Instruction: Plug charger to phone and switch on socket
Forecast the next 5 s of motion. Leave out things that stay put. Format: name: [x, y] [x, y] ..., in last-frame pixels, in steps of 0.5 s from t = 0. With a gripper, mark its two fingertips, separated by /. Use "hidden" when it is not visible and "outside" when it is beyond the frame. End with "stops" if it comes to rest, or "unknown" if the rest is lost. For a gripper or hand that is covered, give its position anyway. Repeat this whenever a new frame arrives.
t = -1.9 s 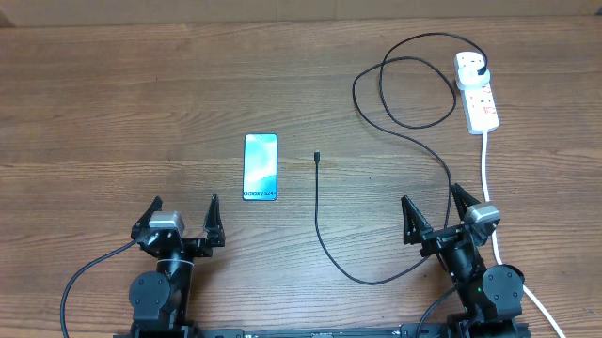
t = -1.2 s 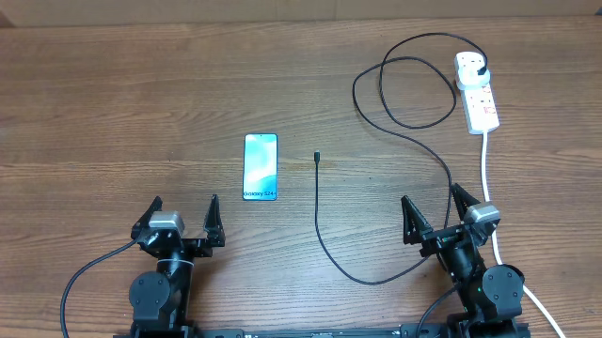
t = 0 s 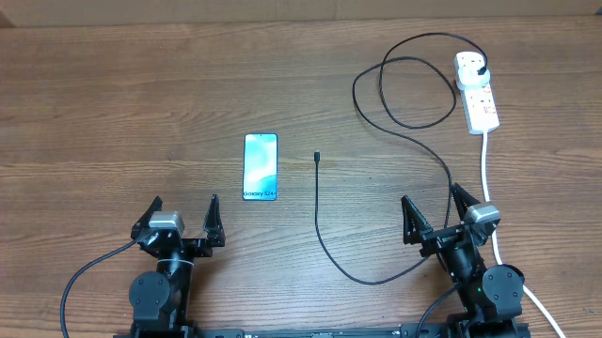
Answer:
robot's left gripper: [161, 199]/[211, 198] [161, 199]/[211, 198] [161, 199]/[211, 198] [161, 199]/[211, 197] [165, 197]/[215, 199] [158, 192]/[212, 195] [163, 177]/[217, 184] [178, 139]/[229, 148] [204, 121]/[253, 128] [238, 148]/[282, 155] [238, 155]/[281, 155]

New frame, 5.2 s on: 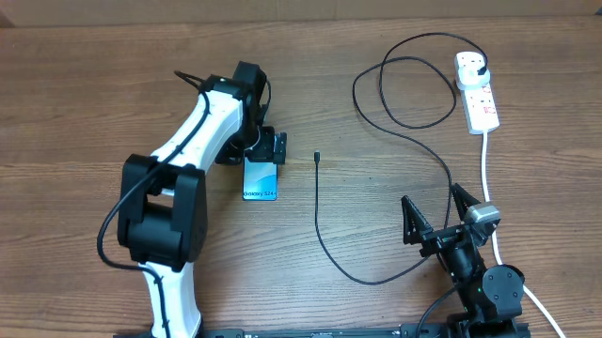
blue-screen smartphone: [261, 167] [261, 167] [261, 167] [261, 167] [265, 167] [264, 165] [263, 161] [262, 157] [266, 152] [282, 150] [298, 148]
robot's left gripper: [238, 163]/[280, 162] [238, 166]/[279, 167] [243, 169]/[283, 166] [245, 167]/[282, 165] [249, 166]/[279, 165] [250, 166]/[278, 165] [246, 162]/[273, 162] [247, 158]/[274, 158] [246, 142]/[275, 142] [258, 137]/[287, 130] [283, 158]/[310, 142]

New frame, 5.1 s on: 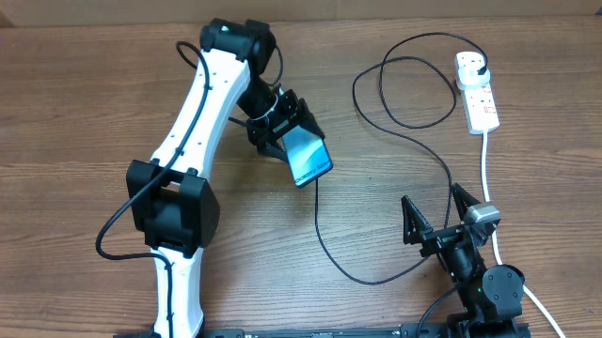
blue-screen smartphone: [301, 147] [278, 134] [255, 121] [225, 123] [207, 131] [209, 133] stops
robot's left gripper: [292, 156]/[317, 138] [270, 127]/[283, 96] [254, 116]/[262, 83] [218, 141]/[237, 116] [193, 142]/[217, 123] [195, 139]/[220, 122] stops
robot's right gripper: [406, 199]/[451, 186] [406, 199]/[451, 186] [405, 199]/[451, 186] [393, 205]/[432, 194] [384, 177]/[423, 174] [349, 137]/[386, 142] [319, 129]/[349, 130] [318, 147]/[339, 148] [315, 157]/[329, 158] [315, 161]/[322, 161] [324, 165]/[324, 165]

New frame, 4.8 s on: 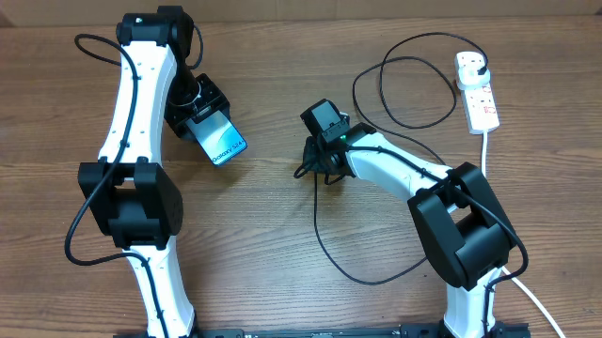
blue-screen smartphone: [212, 131] [212, 131] [212, 132] [212, 132] [221, 124] [230, 119] [240, 114] [246, 107] [242, 86] [241, 70] [255, 73]
black charger cable plug: hidden hidden hidden hidden [290, 156] [286, 161] [279, 170] [273, 174] [270, 159] [266, 145] [264, 134]
robot's left gripper: [199, 138]/[223, 120] [199, 138]/[223, 121] [199, 139]/[223, 122] [198, 139]/[223, 123] [199, 135]/[225, 120] [225, 110]/[248, 95] [224, 110]/[245, 93] [235, 118]/[259, 104] [235, 104]/[261, 92] [226, 75]/[256, 66] [236, 78]/[267, 70]
robot's right gripper: [320, 162]/[320, 162] [325, 168]/[325, 168] [314, 169]/[318, 170] [314, 172]/[314, 172] [295, 171]/[295, 171] [291, 169]/[291, 169] [282, 179]/[282, 179] [277, 184]/[277, 184] [272, 173]/[272, 173] [270, 153]/[270, 153] [266, 142]/[267, 142]

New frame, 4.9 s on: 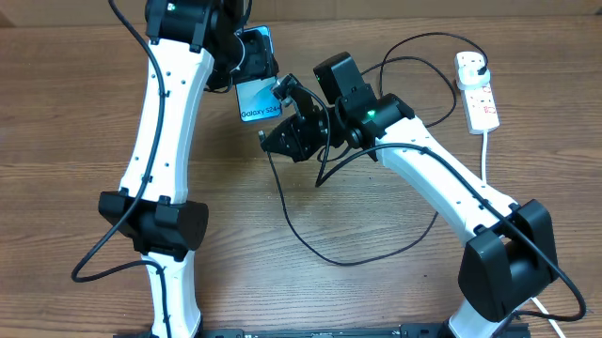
blue-screen smartphone: [255, 74] [257, 67] [258, 67] [259, 69] [259, 78] [260, 92] [268, 91] stops
black charger cable plug: [262, 137] [270, 119] [271, 123] [272, 126] [280, 127] [293, 128] [287, 139] [280, 144] [281, 141] stops
robot's left gripper: [237, 78]/[268, 70] [239, 72]/[269, 62] [241, 73]/[271, 62] [241, 74]/[271, 64] [238, 85]/[268, 74] [241, 104]/[269, 93] [252, 95]/[280, 84] stops
robot's right gripper: [267, 145]/[267, 145] [273, 128]/[273, 128] [273, 131]/[273, 131] [274, 133]/[274, 133] [293, 138]/[293, 138] [301, 136]/[301, 136] [288, 149]/[288, 149] [283, 152]/[283, 152] [283, 148]/[283, 148] stops

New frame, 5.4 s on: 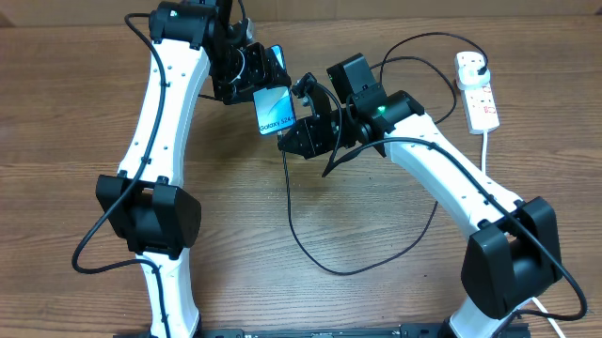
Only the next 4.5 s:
blue-screen smartphone: [272, 91] [272, 90] [273, 89] [271, 88] [268, 91] [266, 94] [262, 99] [260, 112] [256, 132] [251, 135]
black charger cable plug: [280, 138] [280, 138] [282, 138] [282, 138] [279, 141] [276, 144] [272, 148] [267, 159] [260, 172] [255, 173]
robot's left gripper: [257, 95]/[284, 84] [258, 95]/[284, 84] [259, 95]/[285, 84] [257, 94]/[283, 83] [256, 93]/[283, 83] [256, 97]/[283, 87] [243, 102]/[271, 93] [246, 117]/[273, 110] [241, 136]/[267, 131] [237, 133]/[263, 130]
robot's right gripper: [284, 146]/[284, 146] [284, 146]/[284, 146] [285, 145]/[285, 145] [285, 144]/[285, 144] [284, 141]/[284, 141] [277, 142]/[294, 135] [298, 131]/[320, 127] [325, 127]/[351, 128] stops

